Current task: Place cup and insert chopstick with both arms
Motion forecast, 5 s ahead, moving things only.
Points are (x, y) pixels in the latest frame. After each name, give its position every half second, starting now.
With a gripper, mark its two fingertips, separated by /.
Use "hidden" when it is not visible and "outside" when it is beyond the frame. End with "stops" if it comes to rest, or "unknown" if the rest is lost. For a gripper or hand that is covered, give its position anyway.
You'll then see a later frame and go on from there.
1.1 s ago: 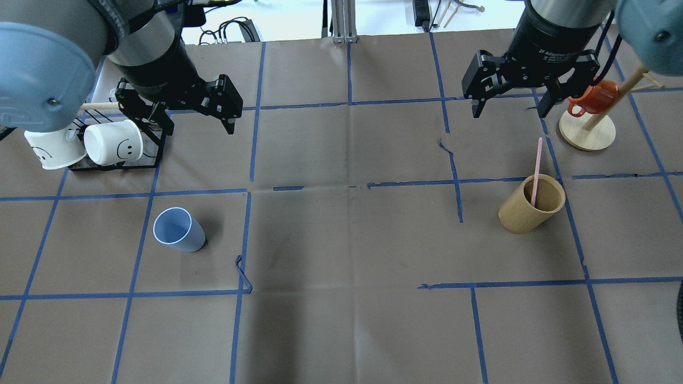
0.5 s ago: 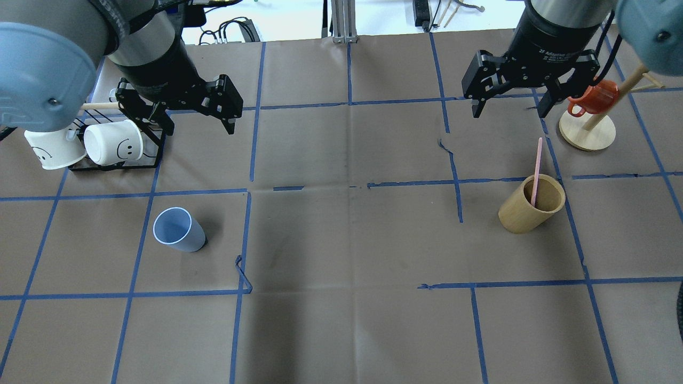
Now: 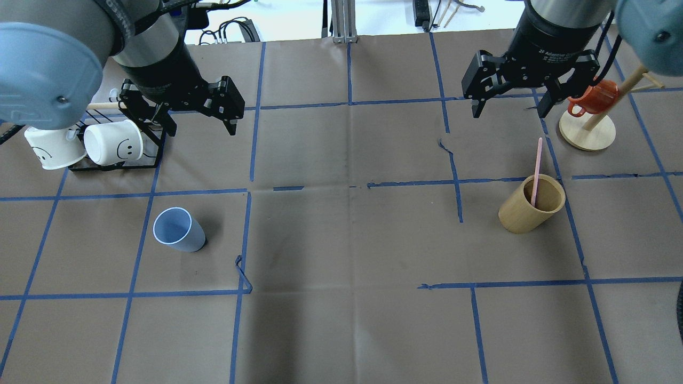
light blue cup: (179, 229) (179, 229) (179, 229) (180, 229) (181, 226) (182, 224) (189, 218) (281, 189) (345, 180) (354, 174) (351, 172)
pink chopstick: (536, 180) (536, 180) (536, 180) (536, 180) (536, 180) (536, 180) (536, 180) (542, 174) (556, 154) (525, 139) (515, 140)
robot's left gripper: (172, 129)/(228, 128) (170, 147)/(223, 150) (160, 182)/(207, 184) (163, 214)/(204, 216) (174, 225)/(206, 227) (190, 223)/(192, 224) (204, 204)/(206, 204) (289, 176)/(291, 176) (365, 168)/(367, 167) (361, 164)/(362, 163) (354, 166)/(363, 164)
robot's right gripper: (477, 113)/(537, 113) (491, 110)/(551, 109) (553, 110)/(607, 104) (526, 132)/(572, 125) (512, 149)/(555, 141) (516, 154)/(551, 148) (529, 155)/(540, 153) (543, 134)/(547, 134) (559, 96)/(563, 96) (526, 84)/(530, 84) (518, 86)/(522, 86)

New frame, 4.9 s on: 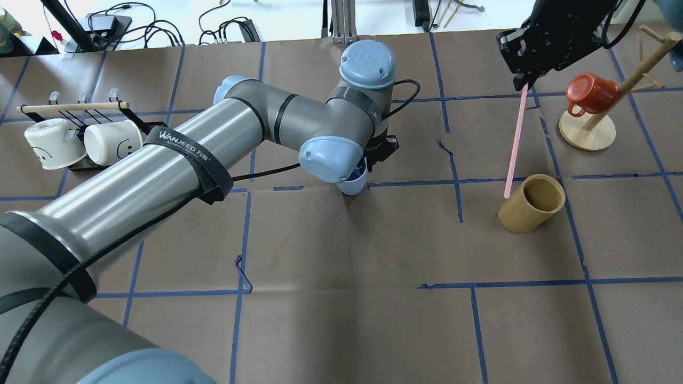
pink chopstick: (516, 140) (509, 142) (498, 126) (423, 103) (368, 101) (353, 118) (355, 133) (357, 143) stops
robot's left gripper: (356, 165)/(361, 164) (341, 160)/(374, 152) (295, 139)/(343, 128) (192, 137)/(249, 131) (158, 157)/(217, 151) (159, 156)/(217, 150) (165, 152)/(221, 146) stops
robot's right gripper: (518, 86)/(523, 86) (514, 88)/(518, 88) (505, 76)/(509, 76) (434, 43)/(438, 44) (364, 54)/(367, 55) (359, 79)/(362, 80) (353, 95)/(370, 97) (350, 81)/(396, 86) (431, 82)/(486, 81) (469, 114)/(527, 114) (476, 114)/(535, 114)

